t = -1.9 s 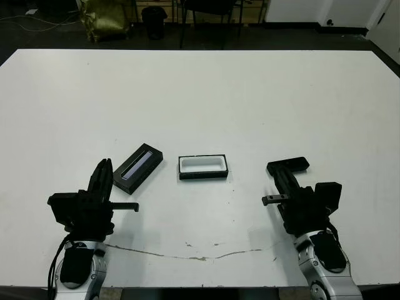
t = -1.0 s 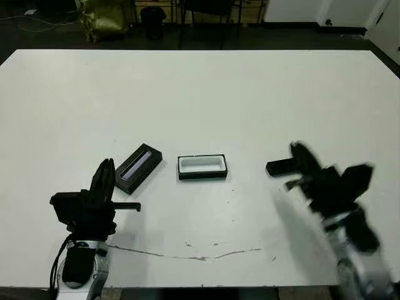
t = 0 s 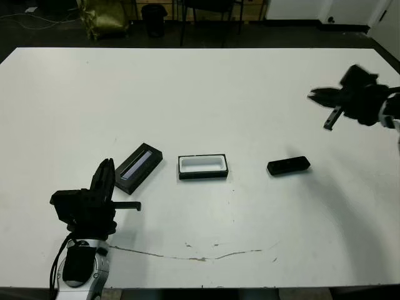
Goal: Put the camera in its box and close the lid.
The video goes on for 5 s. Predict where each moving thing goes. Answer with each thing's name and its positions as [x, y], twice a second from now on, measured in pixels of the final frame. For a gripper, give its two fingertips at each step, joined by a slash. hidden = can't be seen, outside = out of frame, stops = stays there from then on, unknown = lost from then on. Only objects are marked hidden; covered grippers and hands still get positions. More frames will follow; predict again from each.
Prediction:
small black camera: [288, 166] [288, 166] [288, 166] [288, 166] [288, 166] [288, 166] [288, 167] [287, 171] [286, 175] [285, 180] [284, 183]
right gripper: [308, 96]/[311, 91] [297, 118]/[298, 112] [295, 131]/[296, 126] [296, 143]/[296, 138] [296, 150]/[297, 145] [297, 152]/[298, 148] [296, 157]/[296, 152] [296, 163]/[296, 158] [297, 170]/[297, 166] [298, 178]/[298, 174] [298, 184]/[298, 180]

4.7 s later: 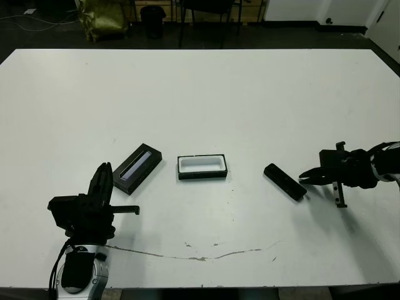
right gripper: [299, 181]/[299, 177] [297, 186]/[297, 181] [295, 191]/[295, 186] [304, 171]/[306, 167] [314, 152]/[318, 148] [313, 149]/[322, 145] [299, 171]/[316, 165] [286, 185]/[313, 178] [275, 190]/[317, 180] [272, 190]/[316, 180] [274, 173]/[306, 166]

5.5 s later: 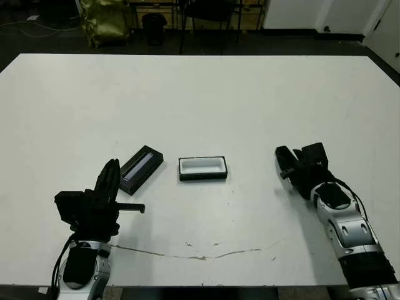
small black camera: [290, 164] [291, 163] [280, 150] [262, 125] [230, 117] [208, 141] [206, 157] [204, 156] [199, 152] [202, 156] [204, 160]
left gripper: [112, 159]/[118, 159] [109, 158]/[115, 158] [110, 162]/[116, 162] [112, 165]/[117, 165] [113, 165]/[118, 165] [114, 167]/[120, 166] stops
right gripper: [276, 153]/[293, 149] [277, 152]/[294, 149] [263, 146]/[279, 138] [243, 126]/[256, 113] [213, 123]/[220, 105] [196, 150]/[198, 132] [196, 166]/[196, 149] [194, 165]/[194, 148] [189, 161]/[188, 143] [192, 165]/[190, 147] [194, 168]/[193, 151]

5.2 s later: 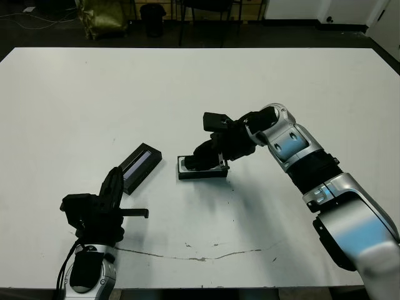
right gripper: [195, 169]/[194, 153] [193, 170]/[192, 154] [191, 171]/[190, 154] [192, 170]/[190, 149] [194, 169]/[192, 140] [196, 168]/[193, 132] [199, 135]/[200, 105] [203, 90]/[210, 75] [210, 89]/[212, 83] [209, 135]/[212, 129] [210, 155]/[212, 149]

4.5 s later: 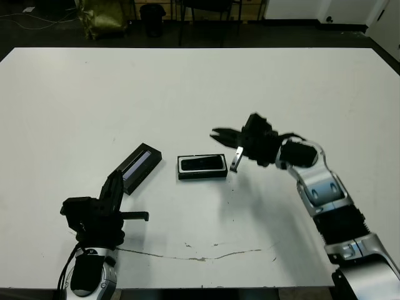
left gripper: [116, 171]/[121, 171] [116, 171]/[121, 170] [115, 169]/[120, 169] [114, 166]/[121, 168] [113, 161]/[131, 171] [113, 156]/[141, 174] [111, 153]/[149, 177] [105, 156]/[145, 179] [99, 158]/[142, 181] [107, 158]/[147, 179] [108, 161]/[146, 182]
right gripper: [209, 135]/[212, 129] [210, 155]/[212, 149] [217, 152]/[220, 146] [228, 143]/[232, 137] [241, 153]/[246, 148] [255, 163]/[260, 160] [265, 171]/[271, 169] stops

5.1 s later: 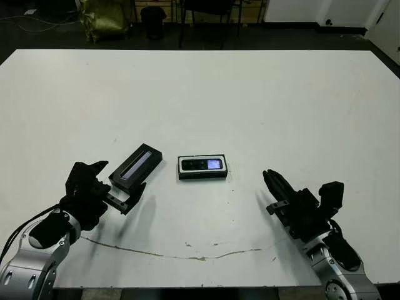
black box lid with window: [136, 169] [136, 169] [136, 169] [136, 169] [136, 169] [138, 169] [143, 166] [160, 159] [180, 151] [199, 143] [206, 152]
left gripper: [108, 162]/[146, 182] [107, 165]/[144, 186] [109, 165]/[146, 186] [111, 165]/[147, 187] [112, 166]/[146, 187] [116, 174]/[143, 186] [121, 174]/[146, 184] [137, 161]/[158, 176] [156, 146]/[171, 167] [175, 131]/[184, 158] [184, 137]/[190, 164]

